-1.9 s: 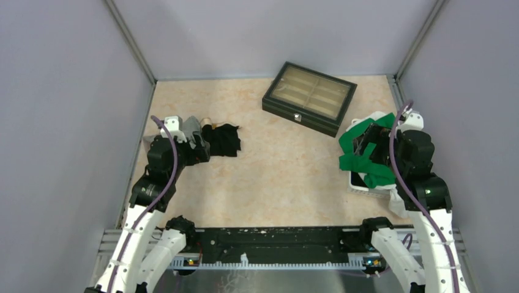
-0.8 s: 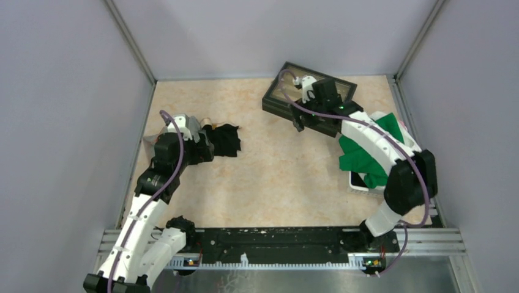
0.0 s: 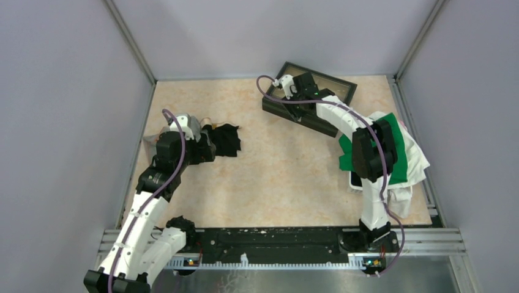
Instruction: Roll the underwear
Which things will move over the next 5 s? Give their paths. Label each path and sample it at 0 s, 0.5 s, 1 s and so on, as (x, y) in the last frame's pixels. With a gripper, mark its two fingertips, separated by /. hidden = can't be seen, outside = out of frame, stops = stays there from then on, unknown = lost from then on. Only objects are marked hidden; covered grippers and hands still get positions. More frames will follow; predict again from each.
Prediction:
black compartment box with glass lid: (309, 98) (309, 98) (309, 98) (309, 98) (309, 98) (304, 105) (296, 116) (288, 126) (286, 124) (288, 121) (297, 116)
robot's left gripper: (190, 148)/(213, 146) (190, 148)/(213, 146) (190, 148)/(213, 146) (191, 148)/(214, 146) (191, 148)/(214, 146) (191, 148)/(214, 146) (190, 148)/(213, 146) (186, 148)/(210, 145) (206, 134)/(227, 133) (251, 135)/(269, 139) (265, 139)/(282, 144)
robot's right gripper: (292, 116)/(299, 110) (292, 116)/(296, 112) (292, 117)/(296, 112) (292, 123)/(297, 117) (295, 120)/(298, 116) (297, 117)/(297, 117) (281, 128)/(281, 128) (263, 136)/(263, 136) (266, 107)/(266, 107) (292, 78)/(292, 78) (308, 68)/(308, 68)

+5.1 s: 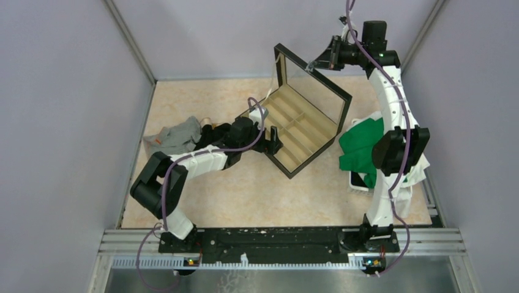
black compartment box with glass lid: (298, 116) (301, 113) (303, 111) (304, 110) (304, 110) (304, 110) (304, 110) (304, 104) (302, 92) (300, 87) (300, 87)
robot's left gripper: (265, 139)/(282, 144) (265, 141)/(282, 146) (265, 140)/(283, 146) (267, 137)/(284, 143) (257, 127)/(277, 131) (203, 127)/(226, 125) (195, 142)/(219, 141) (187, 144)/(211, 141) (189, 147)/(213, 144) (191, 148)/(215, 144) (183, 144)/(207, 139)
robot's right gripper: (310, 67)/(310, 67) (324, 58)/(324, 59) (329, 58)/(333, 60) (351, 44)/(363, 47) (312, 85)/(327, 83) (282, 162)/(294, 156) (274, 165)/(281, 160) (277, 157)/(277, 157) (283, 141)/(283, 141) (281, 133)/(286, 127) (263, 129)/(273, 122)

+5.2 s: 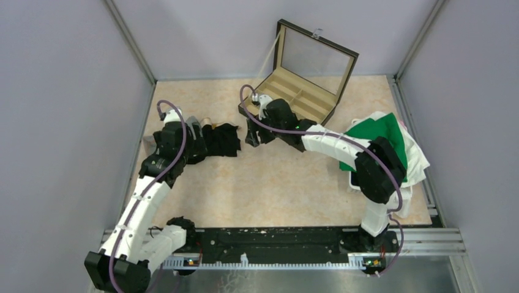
black underwear with beige waistband: (220, 139) (220, 139) (220, 139) (221, 139) (232, 147) (256, 161) (271, 168) (273, 170) stops
robot's left gripper: (175, 148)/(199, 142) (178, 151)/(202, 146) (179, 149)/(203, 145) (179, 149)/(203, 145) (175, 148)/(200, 143) (199, 147)/(221, 144) (241, 147)/(260, 149) (251, 135)/(268, 142) (259, 139)/(272, 146) (264, 142)/(270, 146) (270, 147)/(270, 147)
robot's right gripper: (247, 140)/(258, 135) (233, 134)/(246, 135) (230, 129)/(239, 132) (230, 126)/(230, 126) (244, 123)/(244, 123) (298, 174)/(298, 174) (321, 181)/(321, 181) stops

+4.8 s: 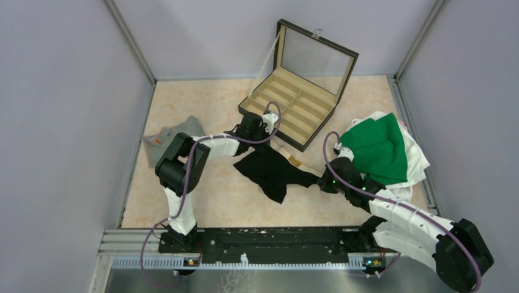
black underwear with beige waistband: (274, 170) (273, 174) (271, 164) (266, 167) (264, 185) (265, 187) (265, 183) (266, 180) (268, 182) stops
robot's left gripper: (269, 145)/(269, 146) (265, 150)/(265, 150) (247, 138)/(247, 138) (227, 145)/(227, 145) (225, 162)/(225, 162) (232, 161)/(232, 161) (227, 150)/(232, 150) (229, 149)/(232, 149) (237, 179)/(237, 179) (237, 182)/(237, 182) (239, 176)/(239, 176)
robot's right gripper: (319, 182)/(319, 182) (320, 182)/(320, 182) (311, 167)/(311, 167) (311, 165)/(311, 165) (310, 185)/(310, 185) (310, 175)/(310, 175) (310, 168)/(317, 167) (305, 172)/(308, 172) (306, 193)/(306, 193) (307, 204)/(307, 204) (307, 188)/(307, 188)

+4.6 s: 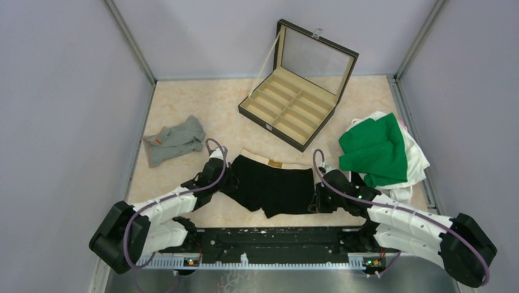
robot's left gripper: (238, 181)/(238, 181) (239, 174)/(239, 174) (238, 173)/(238, 173) (239, 174)/(239, 174) (253, 150)/(253, 150) (249, 136)/(251, 136) (247, 164)/(247, 164) (253, 168)/(253, 168) (256, 172)/(256, 172) (254, 179)/(254, 179) (251, 164)/(251, 164)
robot's right gripper: (309, 209)/(309, 209) (303, 178)/(303, 178) (308, 172)/(308, 172) (311, 175)/(311, 175) (304, 196)/(304, 196) (300, 187)/(302, 186) (300, 160)/(300, 160) (289, 147)/(289, 147) (306, 140)/(306, 140) (274, 149)/(274, 149) (272, 154)/(273, 154)

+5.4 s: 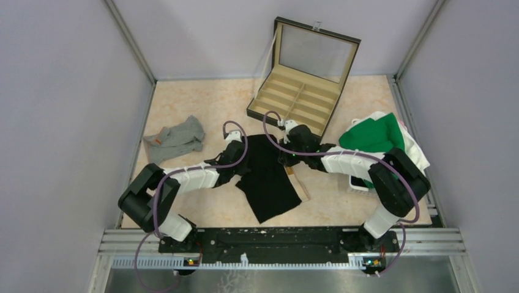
black underwear with beige waistband: (270, 176) (265, 173) (260, 169) (256, 166) stops
robot's left gripper: (245, 164)/(245, 164) (237, 148)/(237, 148) (224, 152)/(239, 149) (210, 163)/(230, 157) (215, 186)/(233, 178) (227, 211)/(239, 205) (228, 208)/(239, 203) (233, 204)/(233, 204) (225, 200)/(225, 200) stops
robot's right gripper: (279, 160)/(279, 160) (288, 165)/(291, 164) (285, 168)/(291, 164) (281, 161)/(293, 152) (279, 185)/(288, 169) (282, 180)/(292, 168) (284, 180)/(293, 169) (285, 183)/(294, 172) (284, 187)/(291, 174) (274, 204)/(275, 190) (272, 207)/(272, 196)

